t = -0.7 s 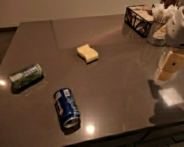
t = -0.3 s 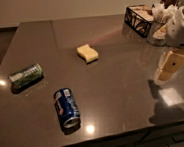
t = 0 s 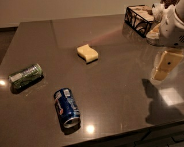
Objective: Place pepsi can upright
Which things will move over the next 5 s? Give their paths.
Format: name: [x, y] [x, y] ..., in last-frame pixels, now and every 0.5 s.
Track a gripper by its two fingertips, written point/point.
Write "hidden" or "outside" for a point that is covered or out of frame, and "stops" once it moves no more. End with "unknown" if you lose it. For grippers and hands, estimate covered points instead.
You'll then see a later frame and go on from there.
blue Pepsi can: [67, 108] [67, 108] [67, 108] [67, 108] [67, 108] [67, 108] [67, 108] [67, 108] [67, 108] [69, 105] [71, 95]
robot gripper: [147, 36]/[153, 83] [120, 40]/[138, 88] [96, 50]/[127, 98] [75, 64]/[119, 107] [61, 79]/[113, 109] [52, 94]/[109, 107] [46, 108]/[104, 108] [43, 118]/[99, 109] [47, 121]/[93, 112] [56, 117]/[84, 113] [58, 102]/[82, 106]

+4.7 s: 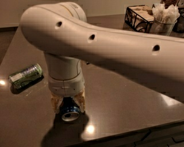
blue Pepsi can: [69, 102] [72, 92] [74, 82] [78, 76] [82, 78] [86, 79] [87, 80] [86, 80] [84, 80] [82, 80] [81, 81]
robot gripper: [56, 113]/[83, 112] [59, 97]/[81, 103] [61, 81]/[78, 93] [65, 70]/[77, 87] [71, 70]/[78, 86] [78, 70]/[79, 86] [80, 70]/[79, 85] [80, 69]/[78, 84] [80, 69]/[77, 84] [79, 69]/[76, 85] [78, 69]/[74, 87]

